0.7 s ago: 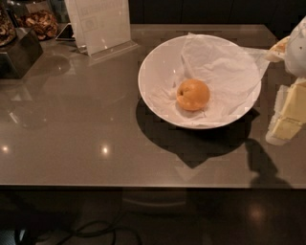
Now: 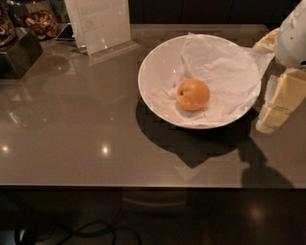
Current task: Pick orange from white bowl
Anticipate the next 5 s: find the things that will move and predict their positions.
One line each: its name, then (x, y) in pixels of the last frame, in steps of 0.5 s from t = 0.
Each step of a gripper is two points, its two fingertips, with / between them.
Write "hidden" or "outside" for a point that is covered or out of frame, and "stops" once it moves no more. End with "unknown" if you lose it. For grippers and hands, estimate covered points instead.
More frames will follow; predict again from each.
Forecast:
robot gripper: (262, 129)/(254, 51) (237, 112)/(225, 44) (225, 106)/(213, 44) (217, 107)/(206, 49) (206, 107)/(196, 59) (198, 106)/(188, 68) (196, 110)/(186, 71) (195, 114)/(185, 75) (193, 115)/(185, 80) (192, 117)/(186, 84) (191, 115)/(187, 85)

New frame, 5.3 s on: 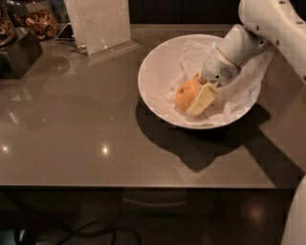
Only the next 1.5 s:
orange: (192, 96) (196, 88) (199, 80) (207, 75)
robot gripper: (190, 113)/(187, 86) (194, 105)/(192, 78) (197, 99)/(196, 69) (203, 97)/(200, 64)

